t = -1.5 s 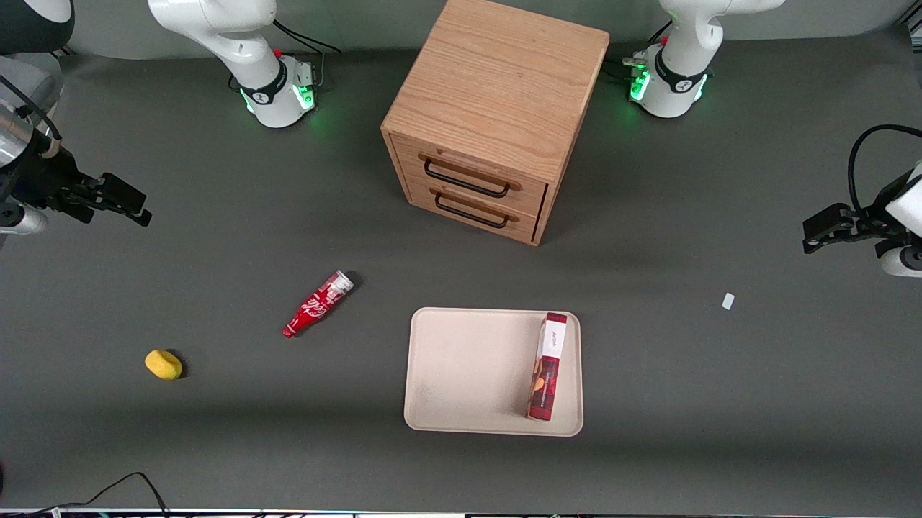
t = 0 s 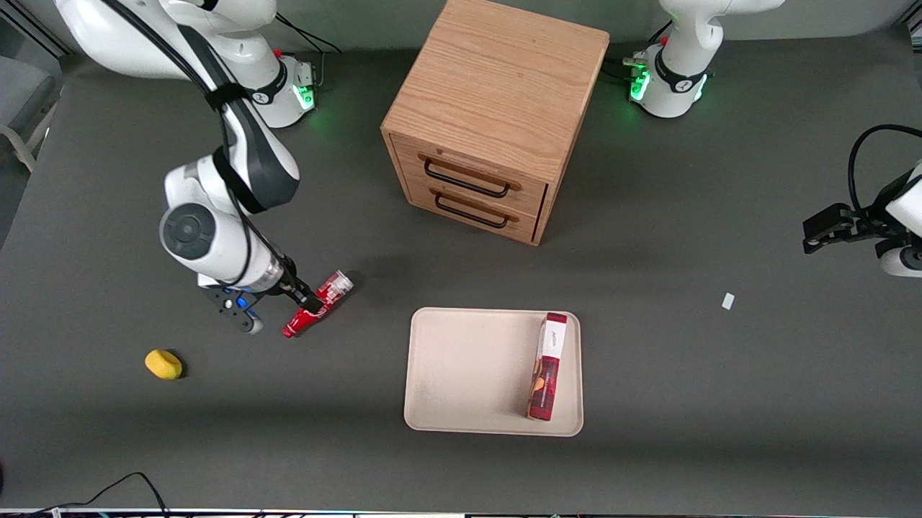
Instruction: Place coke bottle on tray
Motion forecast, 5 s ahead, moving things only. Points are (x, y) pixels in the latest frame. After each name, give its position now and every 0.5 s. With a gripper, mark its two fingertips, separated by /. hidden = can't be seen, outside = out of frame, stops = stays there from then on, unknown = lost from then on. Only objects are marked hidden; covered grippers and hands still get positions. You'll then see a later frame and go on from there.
red coke bottle: (320, 302) (320, 302) (320, 302) (320, 305) (306, 329) (291, 360) (389, 356) (429, 355) stops
gripper: (295, 277)/(323, 305) (307, 289)/(330, 316) (317, 287)/(338, 314) (324, 294)/(337, 310) (313, 315)/(326, 332) (284, 347)/(306, 357) (388, 353)/(413, 355) (418, 346)/(441, 345) (421, 349)/(443, 348) (412, 353)/(447, 352) (409, 359)/(447, 358)

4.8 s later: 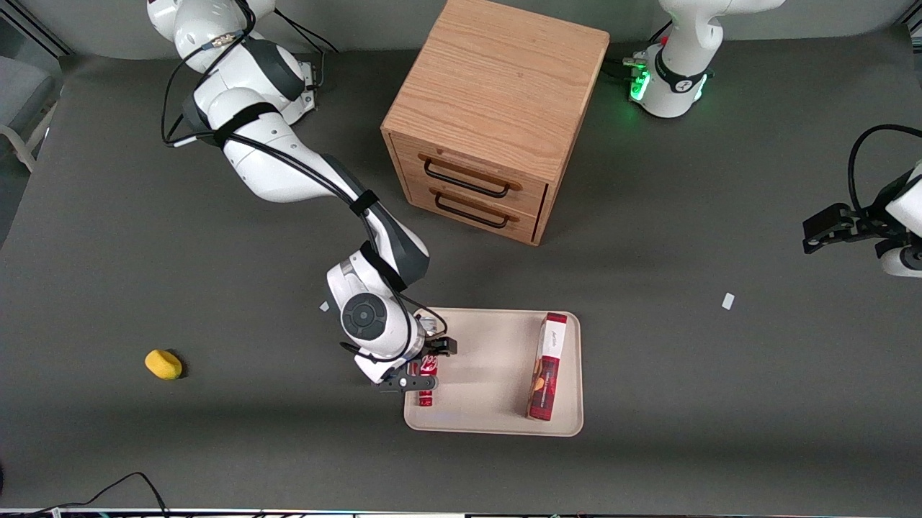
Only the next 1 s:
gripper: (410, 354)/(448, 353) (371, 372)/(413, 373) (230, 350)/(281, 346)

